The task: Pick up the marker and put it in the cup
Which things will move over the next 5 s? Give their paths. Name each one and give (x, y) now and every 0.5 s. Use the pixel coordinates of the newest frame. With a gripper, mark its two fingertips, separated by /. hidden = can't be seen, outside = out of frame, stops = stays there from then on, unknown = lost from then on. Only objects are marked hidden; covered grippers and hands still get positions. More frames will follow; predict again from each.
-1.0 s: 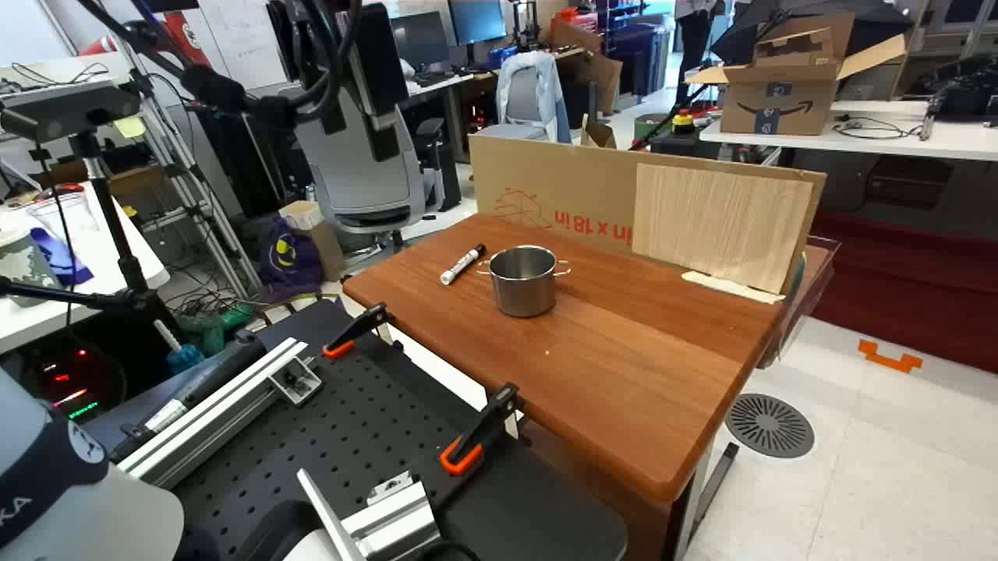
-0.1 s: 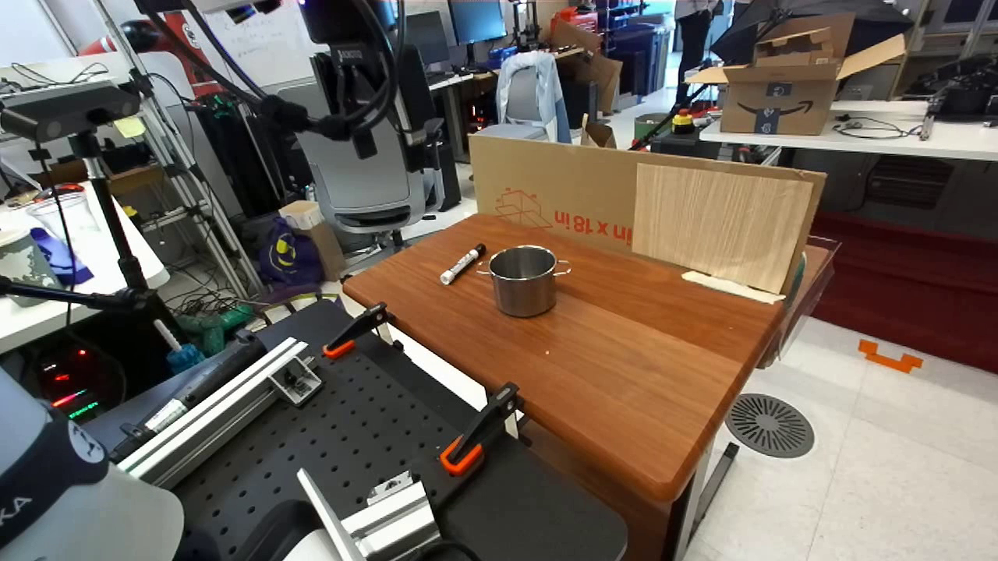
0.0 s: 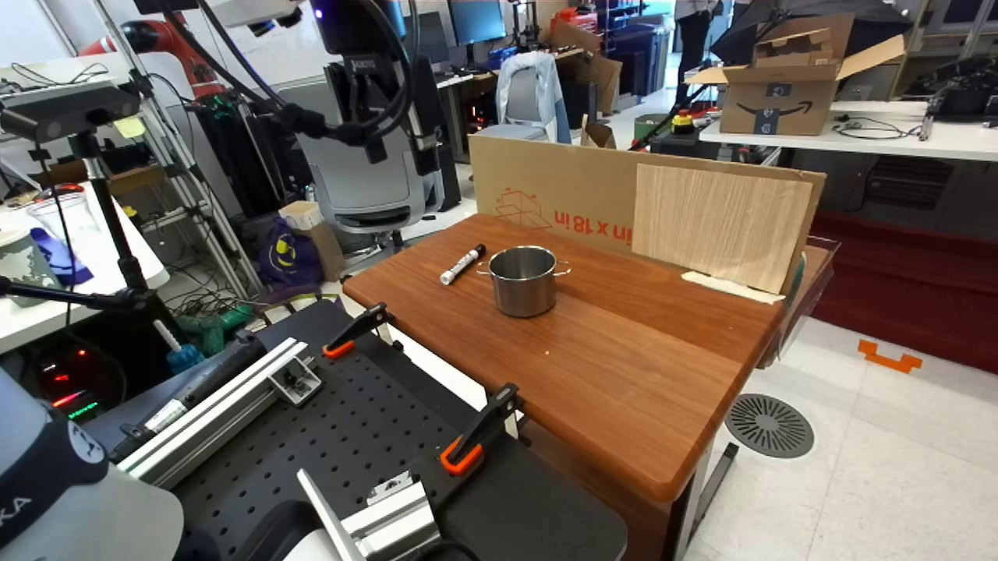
white marker with black cap: (463, 263) (463, 263) (463, 263) (463, 263) (464, 264) (465, 264) (466, 265) (468, 262) (475, 250) (483, 229) (495, 214)
gripper: (426, 170)/(379, 160) (476, 191)/(431, 183) (486, 225)/(447, 214) (490, 239)/(454, 230) (497, 251)/(463, 242) (493, 258)/(469, 252) (490, 255)/(482, 253) (490, 251)/(482, 250) (489, 222)/(480, 222) (480, 194)/(471, 194) (494, 172)/(484, 172)

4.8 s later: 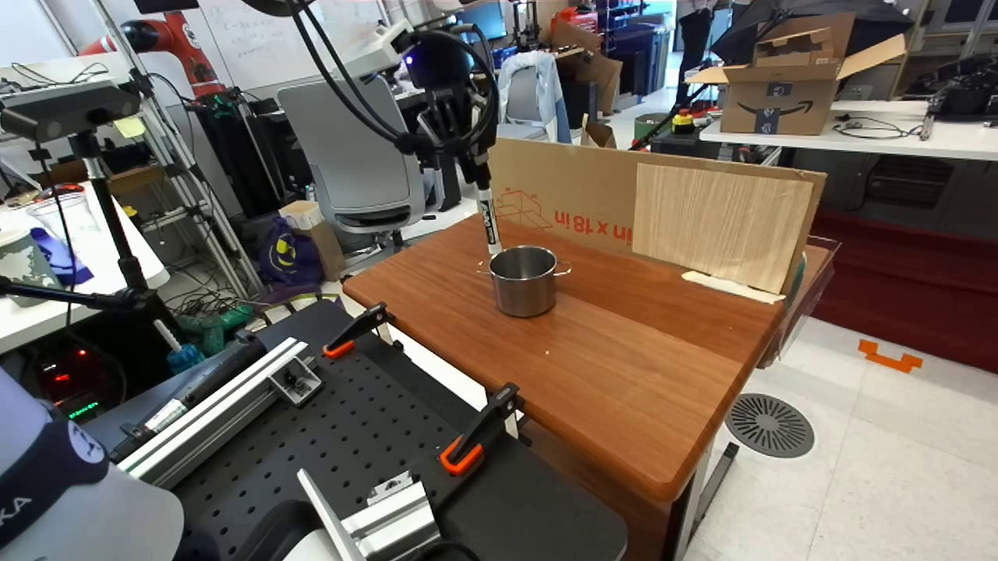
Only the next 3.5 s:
white marker with black cap: (488, 217) (505, 211) (502, 228) (515, 243) (527, 258) stops
gripper: (485, 181)/(476, 180) (501, 173)/(492, 172) (500, 190)/(490, 189) (512, 216)/(503, 213) (531, 235)/(522, 232) (549, 234)/(539, 231) (554, 250)/(537, 244) (564, 244)/(527, 233)

